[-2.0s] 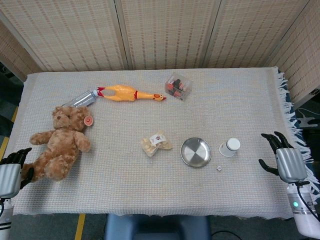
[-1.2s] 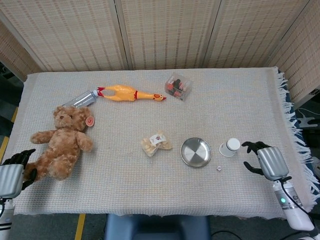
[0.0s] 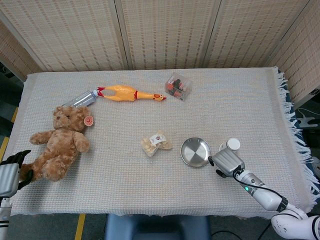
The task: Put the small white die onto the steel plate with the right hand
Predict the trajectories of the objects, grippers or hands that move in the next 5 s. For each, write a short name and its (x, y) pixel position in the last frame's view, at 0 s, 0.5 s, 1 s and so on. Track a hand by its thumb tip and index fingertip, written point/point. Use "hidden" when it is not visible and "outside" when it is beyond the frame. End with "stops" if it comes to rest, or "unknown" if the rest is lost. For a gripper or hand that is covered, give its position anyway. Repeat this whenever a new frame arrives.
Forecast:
small white die: (219, 169) (219, 169) (219, 169) (219, 169) (219, 169) (219, 169) (219, 169) (220, 170) (220, 170) (217, 169) (208, 161)
right robot hand: (217, 171)/(213, 165) (220, 171)/(211, 160) (226, 173)/(218, 163) (227, 173)/(220, 164) (225, 174)/(218, 166) (223, 174)/(218, 166) (223, 173)/(218, 166) (223, 173)/(220, 166) (223, 173)/(219, 166) (220, 171)/(218, 166) (211, 163)/(209, 158)

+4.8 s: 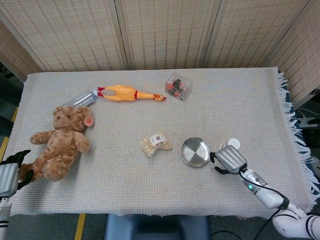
small white die: (213, 165) (202, 155) (203, 156) (203, 157) (203, 157) (203, 157) hidden hidden hidden hidden hidden
white paper cup: (230, 148) (230, 148) (230, 148) (230, 148) (230, 148) (224, 146) (208, 151) (203, 152) (200, 144) (196, 148) (197, 148)
right robot hand: (215, 167)/(213, 162) (205, 157)/(203, 151) (213, 155)/(208, 144) (225, 155)/(217, 137) (231, 155)/(224, 138) (225, 153)/(222, 140) (209, 158)/(207, 145) (203, 158)/(200, 145) (200, 150)/(197, 138) (195, 155)/(193, 143) (195, 154)/(193, 142)

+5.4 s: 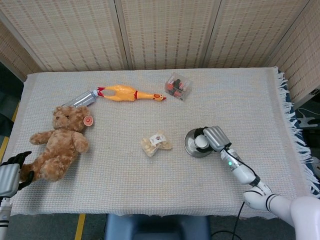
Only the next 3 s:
white paper cup: (199, 143) (197, 146) (199, 143) (205, 145) (224, 145) stops
right robot hand: (197, 149)/(195, 137) (196, 151)/(194, 140) (198, 148)/(196, 136) (203, 150)/(202, 138) (223, 151)/(221, 136) (231, 152)/(228, 130) (234, 152)/(231, 125)

